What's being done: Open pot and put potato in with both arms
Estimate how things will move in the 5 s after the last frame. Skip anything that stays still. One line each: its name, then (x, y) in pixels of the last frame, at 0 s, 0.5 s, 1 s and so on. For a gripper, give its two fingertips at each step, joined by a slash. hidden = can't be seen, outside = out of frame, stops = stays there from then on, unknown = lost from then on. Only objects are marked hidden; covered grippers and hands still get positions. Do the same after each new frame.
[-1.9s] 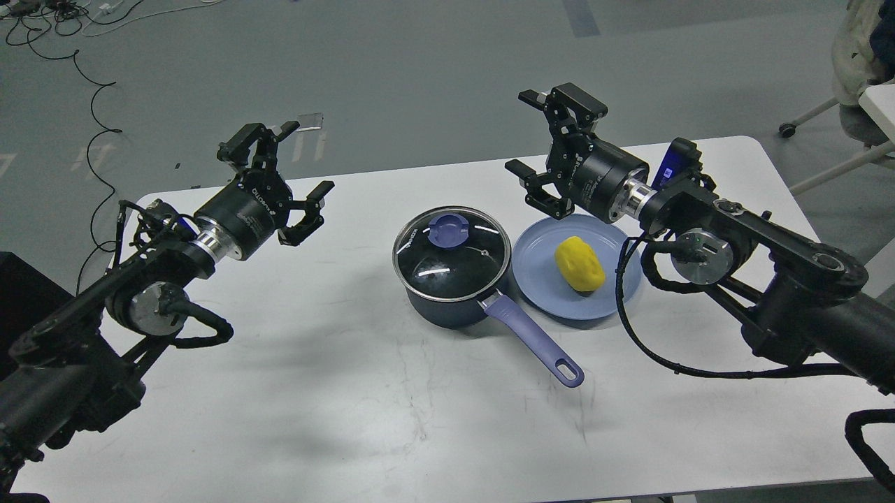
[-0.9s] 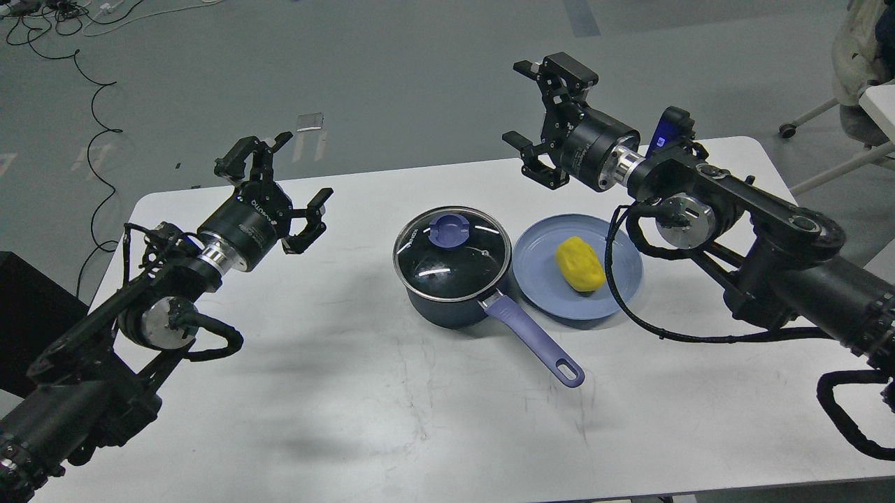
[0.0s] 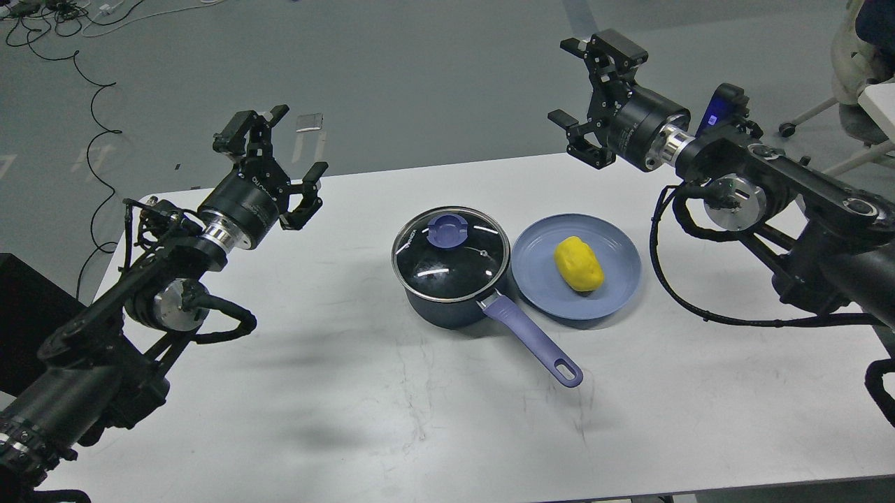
robot's left gripper: (276, 103)/(315, 154) (277, 82)/(301, 130) (376, 84)/(347, 93) (471, 208)/(435, 163) (475, 246)/(441, 203) (472, 235)/(435, 197) (472, 238)/(436, 201) (481, 239)/(445, 203) (480, 259)/(447, 222) (478, 246)/(446, 213) (463, 234)/(443, 215)
robot's right gripper: (568, 42)/(553, 108) (562, 47)/(548, 113) (618, 48)/(596, 112) (663, 65)/(634, 126) (676, 72)/(648, 133) (683, 76)/(655, 136) (684, 82)/(656, 142) (686, 82)/(658, 142) (689, 82)/(661, 142) stops

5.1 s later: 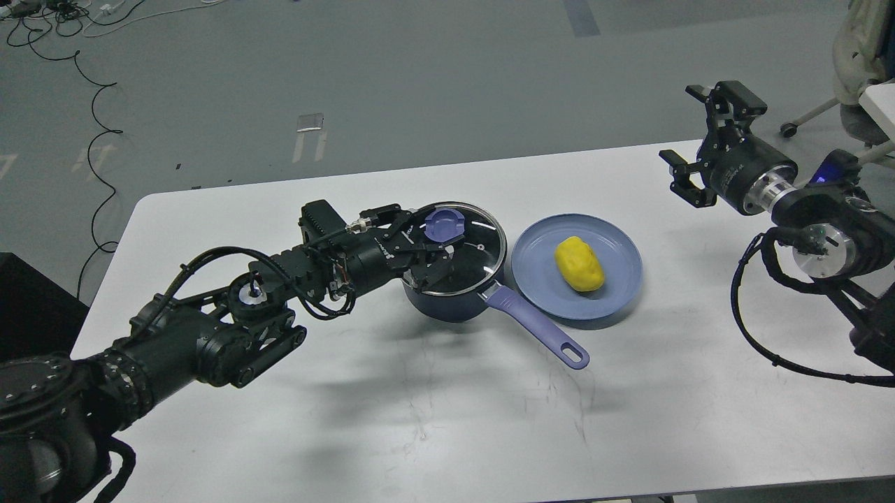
glass lid with blue knob: (449, 247) (463, 216) (383, 220) (268, 275) (274, 307) stops
yellow potato: (579, 264) (579, 264) (579, 264) (579, 264) (579, 264) (579, 264) (579, 264) (579, 264) (579, 264) (568, 250) (533, 205)
robot's left gripper: (464, 234)/(445, 216) (481, 216)/(462, 197) (355, 169)/(334, 154) (276, 266)/(255, 253) (292, 300)/(269, 289) (291, 298)/(249, 280) (260, 192)/(220, 194) (207, 30)/(234, 93) (204, 39)/(235, 102) (197, 45)/(228, 107) (199, 47)/(228, 109)
robot's right gripper: (694, 88)/(667, 147) (695, 93)/(668, 151) (692, 94)/(665, 152) (685, 97)/(659, 156) (684, 100)/(660, 158) (686, 102)/(661, 160) (645, 97)/(644, 153) (577, 211)/(618, 221) (558, 250)/(597, 247) (557, 259)/(583, 253) (531, 195)/(553, 192)

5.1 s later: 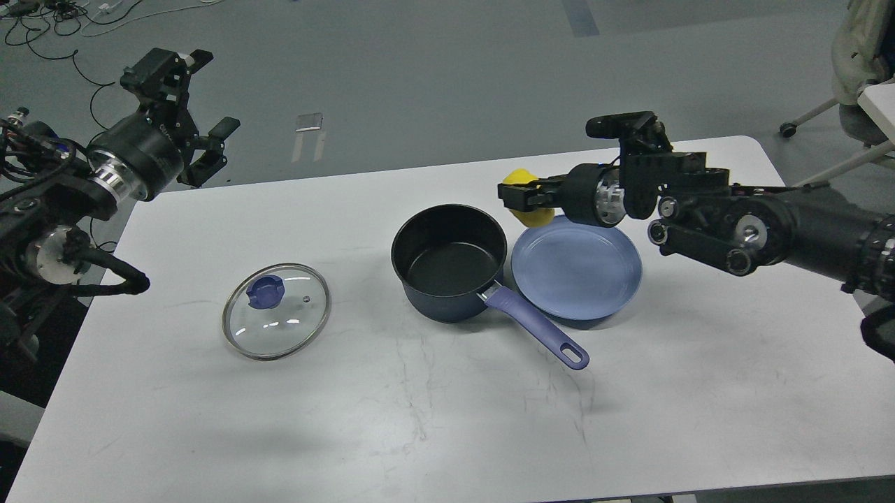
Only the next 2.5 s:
yellow potato: (527, 198) (473, 235) (429, 259) (456, 277) stops
robot's left gripper: (198, 46)/(228, 108) (199, 43)/(229, 106) (216, 46)/(246, 108) (277, 61)/(321, 117) (295, 108)/(343, 157) (291, 109)/(339, 157)
robot's right gripper: (515, 189)/(536, 186) (445, 208)/(491, 199) (431, 154)/(474, 168) (497, 26)/(483, 93) (545, 64)/(519, 125) (543, 64)/(518, 125)

